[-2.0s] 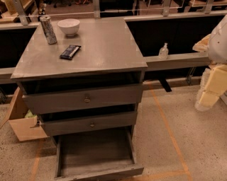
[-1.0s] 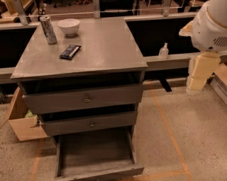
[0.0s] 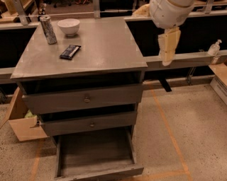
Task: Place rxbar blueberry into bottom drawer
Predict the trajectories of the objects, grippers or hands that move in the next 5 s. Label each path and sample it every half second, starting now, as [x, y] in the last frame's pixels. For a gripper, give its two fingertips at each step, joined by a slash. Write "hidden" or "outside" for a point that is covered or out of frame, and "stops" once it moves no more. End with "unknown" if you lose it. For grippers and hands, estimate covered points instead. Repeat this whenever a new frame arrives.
robot gripper with yellow fingers: [133, 15]/[166, 64] [117, 18]/[159, 61] [112, 18]/[156, 60] [110, 20]/[153, 55] [110, 20]/[151, 48] [103, 19]/[143, 43] [95, 20]/[135, 39] [82, 23]/[121, 41] [70, 26]/[107, 44] [67, 27]/[105, 43] [64, 28]/[102, 42]

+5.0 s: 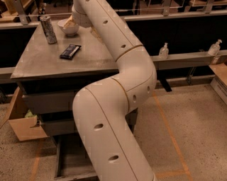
robot gripper with yellow fingers: [64, 28]/[102, 42] [61, 32]/[98, 46] [57, 37]/[94, 50] [55, 40]/[91, 52] [54, 43]/[89, 53] [53, 44]/[87, 54] [53, 45]/[85, 55] [53, 46]/[85, 55] [53, 47]/[84, 56] [56, 49]/[83, 56] [62, 53]/[79, 55]

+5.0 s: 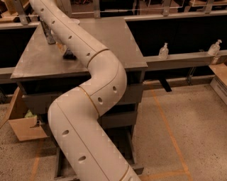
dark blue rxbar blueberry snack bar: [71, 52] [72, 52] [70, 52] [61, 44] [56, 42] [53, 46] [52, 52] [49, 53] [41, 56] [36, 68] [41, 95]
robot gripper with yellow fingers: [62, 53]/[79, 55] [64, 54]/[78, 55] [61, 53]/[76, 54] [53, 44]/[68, 48] [47, 39]/[63, 46] [44, 40]/[61, 50] [43, 46]/[59, 55] [40, 46]/[56, 57] [31, 48]/[48, 61] [27, 58]/[43, 74] [32, 85]/[46, 101]

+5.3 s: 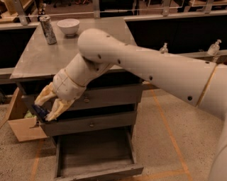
dark blue rxbar blueberry snack bar: [43, 113] [49, 122] [61, 126] [77, 124] [82, 125] [84, 128] [84, 130] [83, 134] [82, 139] [83, 146] [85, 148]
robot gripper with yellow fingers: [36, 104]/[48, 120] [42, 113]/[53, 128] [54, 118]/[63, 133] [71, 116]/[78, 132] [78, 117]/[83, 132] [80, 120]/[84, 135] [82, 123]/[84, 137] [81, 127]/[82, 141] [80, 133]/[81, 146] [81, 140]/[82, 153] [83, 142]/[83, 154]

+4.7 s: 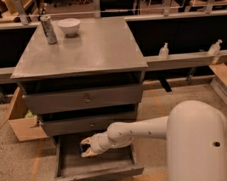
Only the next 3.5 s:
dark blue rxbar blueberry snack bar: [84, 149] [86, 149] [88, 152] [88, 154] [88, 157] [94, 162] stops
robot gripper with yellow fingers: [81, 143]/[82, 156] [84, 143]/[84, 155] [86, 146]/[85, 158] [86, 148]/[85, 160] [86, 149]/[85, 163] [93, 144]/[90, 166] [98, 151]/[95, 159] [103, 153]/[101, 159]

